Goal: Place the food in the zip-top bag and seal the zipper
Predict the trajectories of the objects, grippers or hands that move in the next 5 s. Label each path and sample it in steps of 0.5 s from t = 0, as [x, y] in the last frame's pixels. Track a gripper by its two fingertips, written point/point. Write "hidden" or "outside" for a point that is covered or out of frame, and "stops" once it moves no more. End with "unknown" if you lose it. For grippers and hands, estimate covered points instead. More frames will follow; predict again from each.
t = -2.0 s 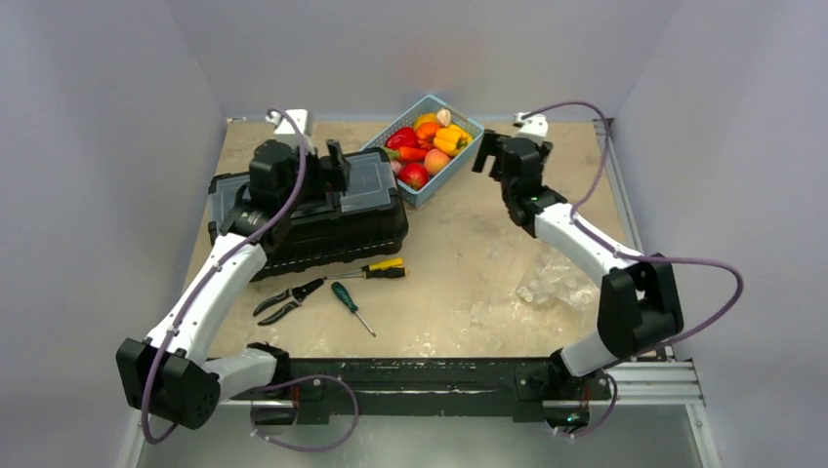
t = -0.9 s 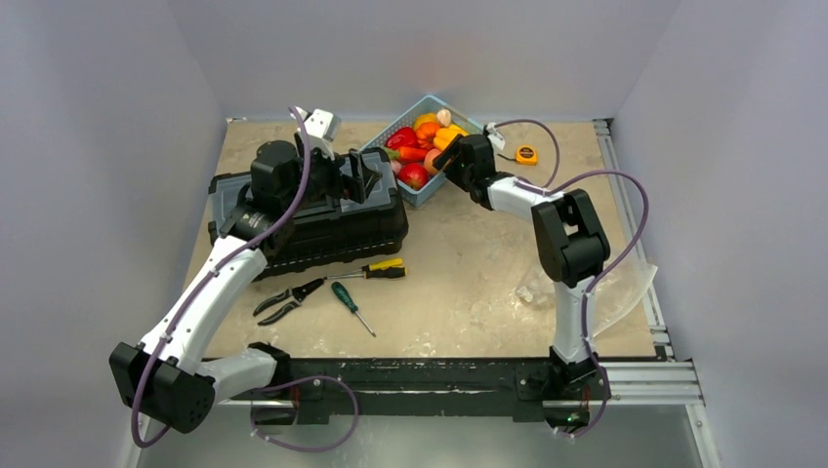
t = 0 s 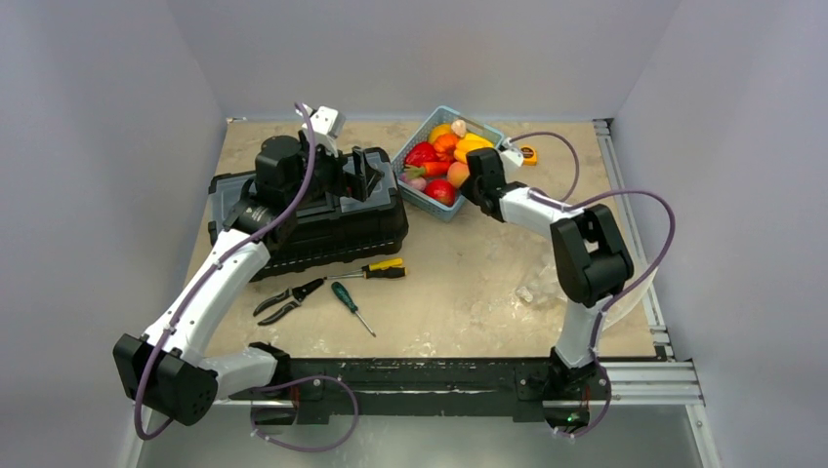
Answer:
blue plastic basket: [448, 163] [466, 203] [454, 240] stops
clear zip-top bag: [573, 274] [573, 274] [573, 274] [573, 274] [573, 274] [565, 275] [546, 264] [525, 238] [463, 238] [430, 280] [418, 291]
red apple: [440, 193] [468, 236] [470, 276] stops
orange peach: [459, 175] [485, 213] [478, 248] [475, 253] [475, 253] [475, 253] [475, 253] [475, 253] [475, 253] hidden hidden
yellow bell pepper: [470, 153] [490, 188] [476, 222] stops
purple onion: [414, 182] [438, 226] [437, 274] [435, 282] stops
orange carrot: [431, 169] [455, 210] [449, 253] [446, 259] [446, 259] [446, 259] [446, 259] [446, 259] [446, 259] [446, 259] hidden
robot's left gripper: [347, 159]/[382, 173] [350, 160]/[384, 175] [356, 161]/[388, 176] [357, 162]/[390, 177] [359, 162]/[391, 177] [362, 163]/[393, 178] [371, 168]/[400, 183] [413, 211]/[437, 230] [370, 184]/[400, 191] [364, 191]/[391, 183] [372, 234]/[393, 227]
robot's right gripper: [466, 185]/[470, 188] [495, 225]/[498, 227] [494, 258]/[496, 259] [500, 239]/[534, 252] [607, 237]/[625, 277] [607, 255]/[621, 288] [575, 241]/[576, 243] [534, 211]/[536, 212] [470, 214]/[471, 212] [427, 256]/[427, 253] [412, 270]/[412, 267]

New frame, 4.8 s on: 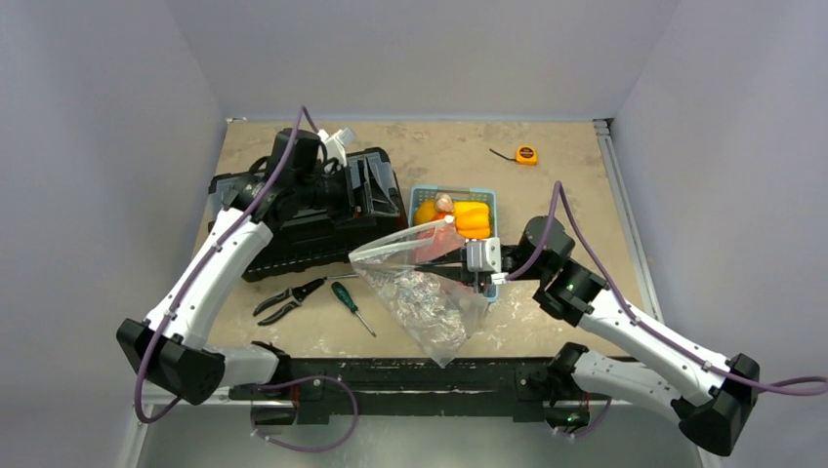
clear zip-top bag: [420, 287] [413, 298] [404, 261] [428, 236] [451, 224] [468, 227] [514, 221] [549, 223] [524, 251] [518, 252] [526, 253]
robot's left gripper: [375, 220]/[398, 212] [379, 256]/[394, 252] [389, 216]/[390, 216] [434, 187]/[436, 188] [452, 193]/[454, 194] [441, 189]/[472, 198] [397, 206]/[436, 217] [391, 243]/[426, 256] [393, 266]/[425, 276] [430, 276]/[457, 288] [461, 266]/[487, 279]
robot's right gripper: [415, 268]/[415, 265] [406, 275]/[406, 272] [414, 271]/[436, 224] [456, 217]/[495, 220] [469, 212]/[492, 218] [502, 216]/[504, 216] [573, 207]/[576, 207] [598, 204]/[601, 204] [501, 256]/[503, 256] [510, 241]/[512, 241] [525, 243]/[527, 244]

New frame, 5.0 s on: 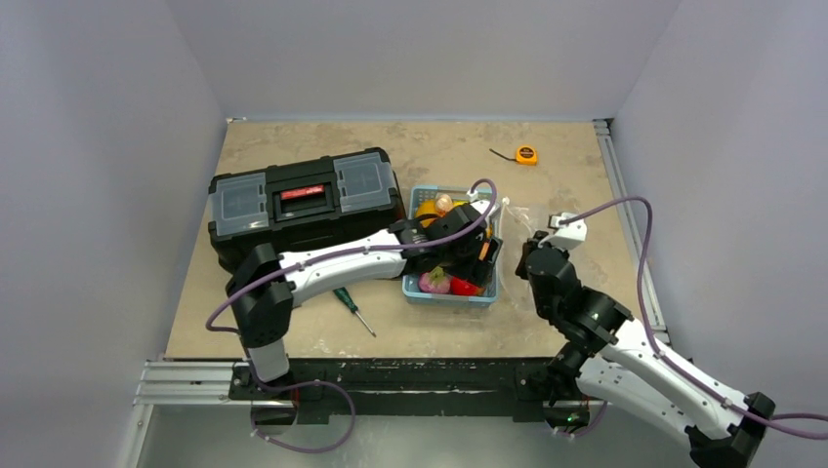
red apple: [468, 282] [465, 280] [459, 271] [490, 257] [506, 253] [508, 260] hidden [536, 279] stops
robot's left gripper: [463, 265]/[489, 279] [456, 271]/[484, 286] [454, 268]/[480, 282] [466, 237]/[488, 243] [492, 246]/[510, 246] [490, 254]/[512, 254] [484, 260]/[515, 262] [457, 253]/[489, 262] [406, 249]/[442, 264] [454, 249]/[488, 258] [454, 246]/[490, 247]
robot's right gripper: [526, 243]/[528, 243] [536, 242]/[539, 243] [534, 243]/[536, 244] [523, 244]/[525, 244] [524, 245]/[526, 245] [524, 242]/[526, 243] [523, 242]/[525, 243] [523, 242]/[525, 242] [543, 243]/[545, 243] stops

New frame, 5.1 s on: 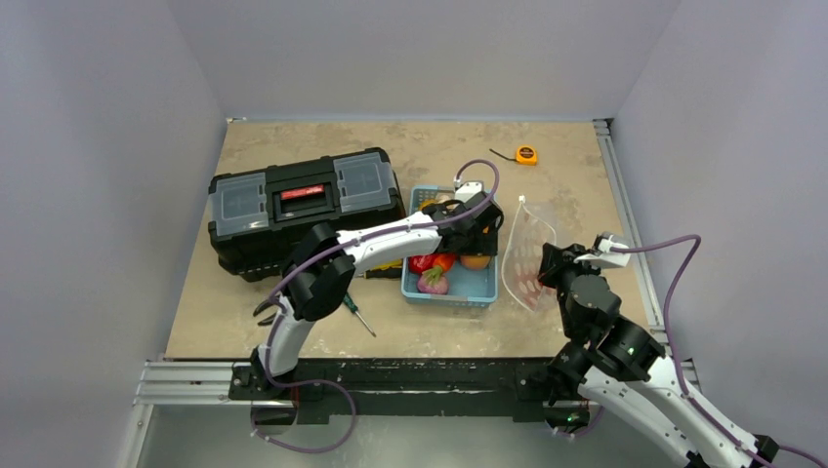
red apple: [538, 281] [538, 281] [538, 281] [541, 285] [546, 288] [551, 293] [553, 297] stops
orange peach: [475, 253] [470, 253] [453, 250] [498, 263] [520, 264] [529, 247] [536, 263] hidden [546, 266] stops
robot's left gripper: [455, 248]/[489, 249] [458, 244]/[481, 247] [437, 237]/[458, 246] [496, 257]/[510, 262] [505, 254]/[522, 256] [509, 232]/[536, 234] [488, 231]/[520, 236] [435, 240]/[468, 251] [429, 250]/[466, 261] [455, 234]/[491, 243] [454, 263]/[483, 240]

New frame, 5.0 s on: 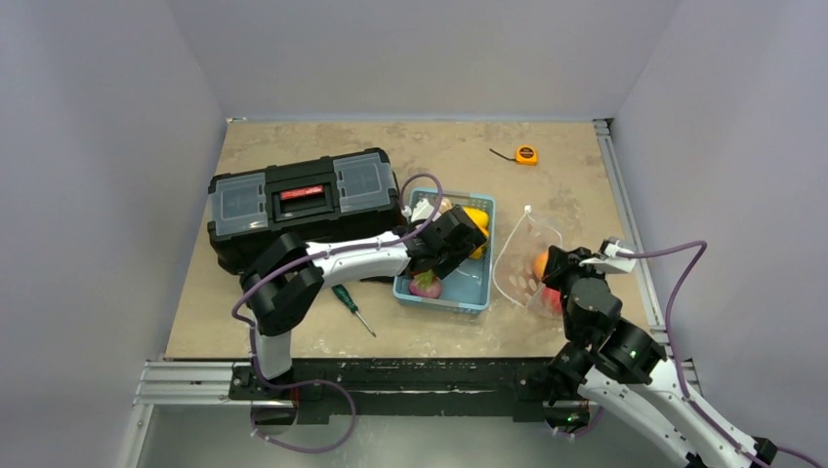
yellow bell pepper: [471, 239] [471, 239] [471, 239] [469, 238] [467, 232] [511, 241] [520, 265] [524, 274] [533, 273] stops
orange carrot: [436, 266] [436, 266] [436, 266] [439, 267] [455, 268] [466, 271] stops
robot's left gripper: [455, 263]/[484, 238] [463, 251]/[482, 221] [460, 253]/[477, 224] [461, 250]/[473, 230] [444, 236]/[464, 220] [505, 245]/[523, 245] [510, 269]/[529, 272] [502, 276]/[527, 280] [487, 269]/[513, 273] [442, 262]/[473, 266] [413, 277]/[448, 284]

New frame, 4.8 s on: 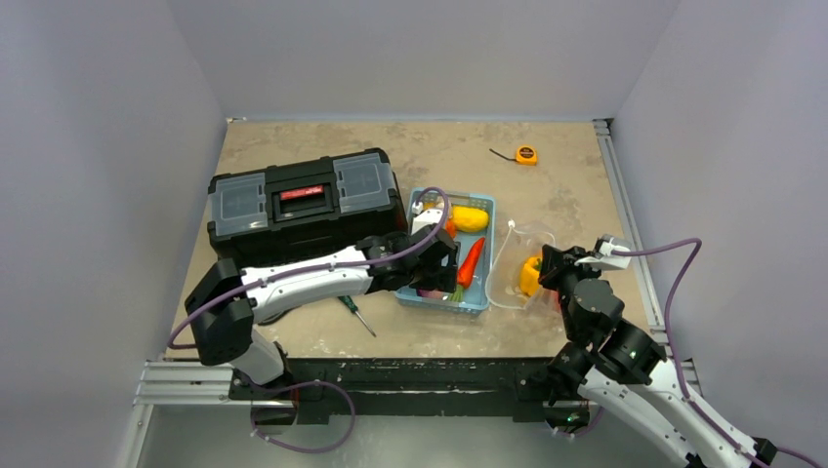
purple onion: [431, 286] [431, 286] [432, 286] [451, 274] [490, 278] [512, 286] stops
robot's left gripper: [419, 276]/[452, 281] [413, 278]/[447, 285] [418, 286]/[442, 291] [431, 275]/[453, 280] [489, 261]/[508, 266] [503, 274]/[525, 278] [486, 265]/[510, 271] [435, 246]/[469, 257] [438, 226]/[469, 240] [427, 220]/[455, 234] [432, 229]/[451, 239]

